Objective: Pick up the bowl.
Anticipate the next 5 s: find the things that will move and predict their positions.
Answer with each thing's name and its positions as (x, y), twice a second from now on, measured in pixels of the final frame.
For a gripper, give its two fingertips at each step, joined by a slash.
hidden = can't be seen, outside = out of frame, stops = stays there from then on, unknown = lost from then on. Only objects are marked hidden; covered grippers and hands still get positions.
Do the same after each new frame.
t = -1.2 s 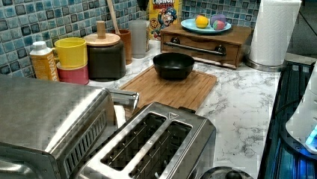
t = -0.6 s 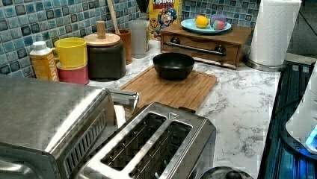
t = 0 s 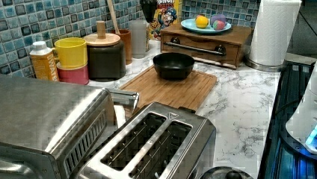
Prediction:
black bowl: (173, 66) (173, 66) (173, 66) (173, 66) (173, 66) (173, 66) (173, 66) (174, 66) (174, 66) (166, 59) (153, 49)
black robot gripper: (148, 22)/(152, 22) (155, 26)/(167, 24) (164, 30)/(176, 28) (173, 35)/(184, 33) (182, 39)/(193, 38) (185, 48)/(196, 47) (186, 58)/(197, 58) (187, 62)/(194, 62) (190, 62)/(193, 62) (184, 56)/(186, 55) (171, 44)/(173, 44)

